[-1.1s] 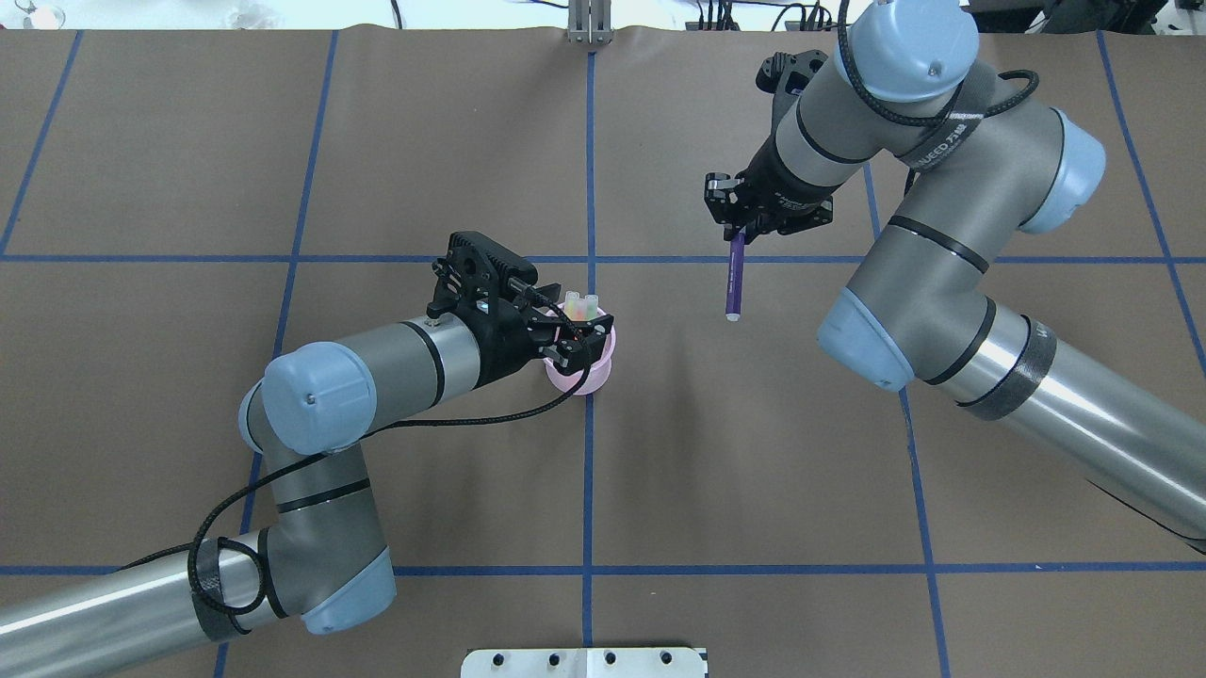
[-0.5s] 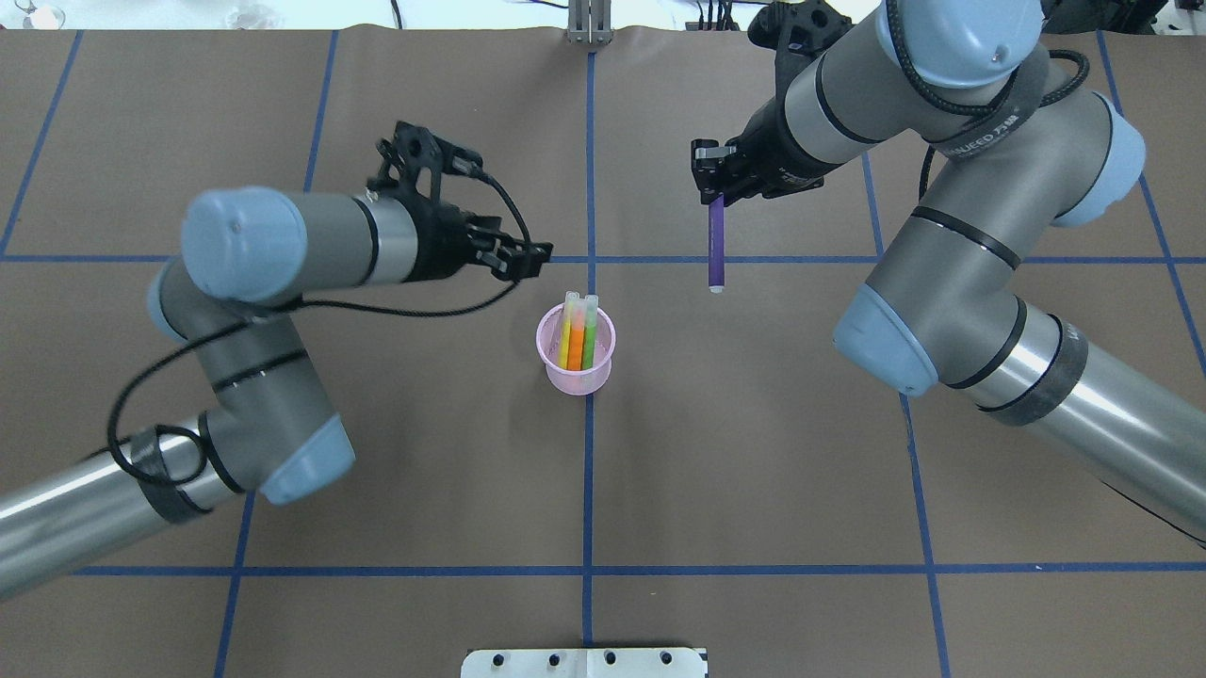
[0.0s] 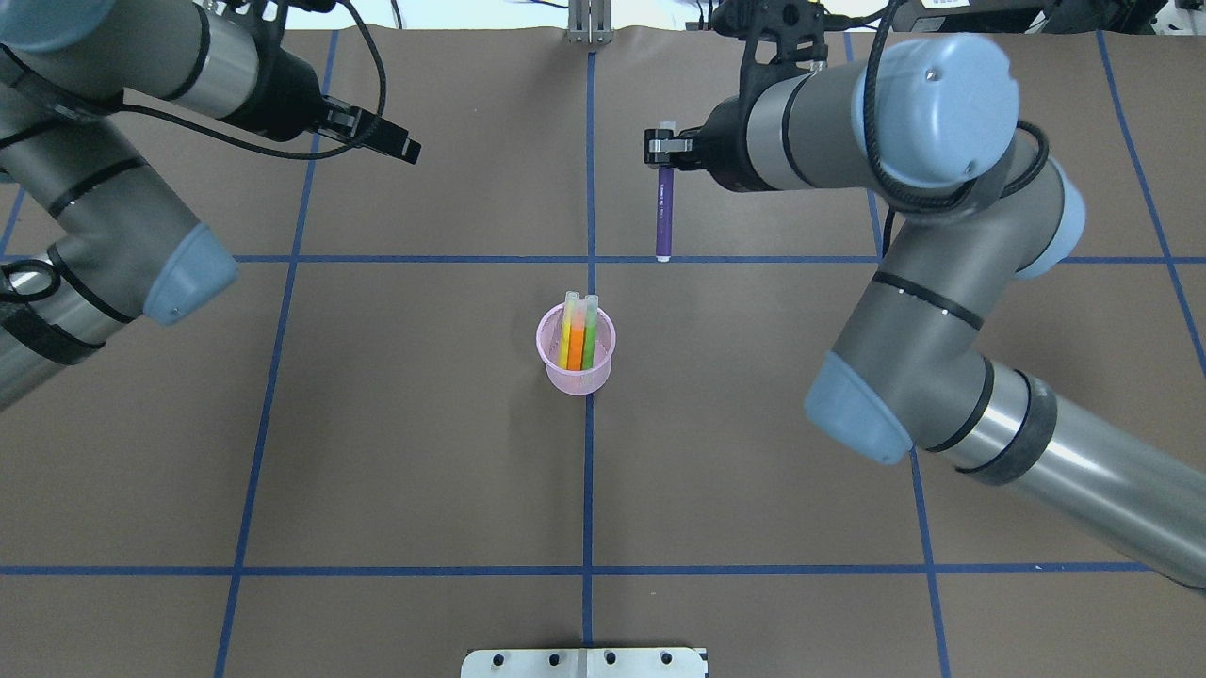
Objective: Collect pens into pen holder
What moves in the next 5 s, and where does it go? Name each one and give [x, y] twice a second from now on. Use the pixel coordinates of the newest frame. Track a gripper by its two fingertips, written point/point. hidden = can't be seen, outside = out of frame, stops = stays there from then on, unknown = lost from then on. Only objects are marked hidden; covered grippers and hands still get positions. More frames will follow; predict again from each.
purple pen: [665, 192] [604, 240] [589, 257] [570, 283] [567, 298] [567, 311] [561, 322] [554, 339] stops
robot's left gripper: [361, 136]/[416, 156] [263, 99]/[319, 125] [218, 96]/[275, 123] [198, 104]/[255, 131] [192, 110]/[249, 137] [192, 111]/[249, 138] [193, 112]/[250, 140] [186, 105]/[243, 133] [124, 69]/[187, 100] [59, 77]/[130, 108] outside
robot's right gripper: [651, 162]/[666, 162] [590, 207]/[604, 206] [574, 225]/[589, 222] [553, 255]/[568, 252] [552, 270]/[566, 266] [552, 285]/[566, 281] [544, 287]/[561, 282] [513, 286]/[578, 269] [594, 235]/[674, 220] [814, 165]/[897, 176] [1086, 158]/[1164, 154]

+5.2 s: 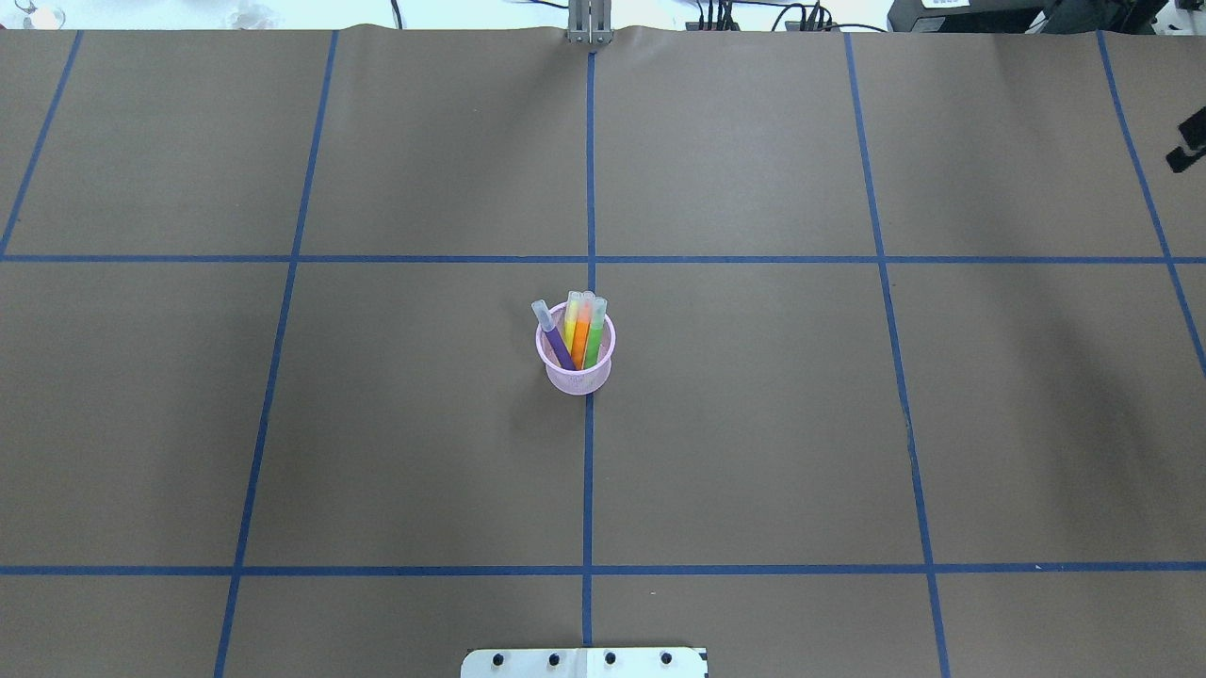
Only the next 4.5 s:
robot's right gripper: [1175, 169]/outside outside outside outside outside outside outside outside stops

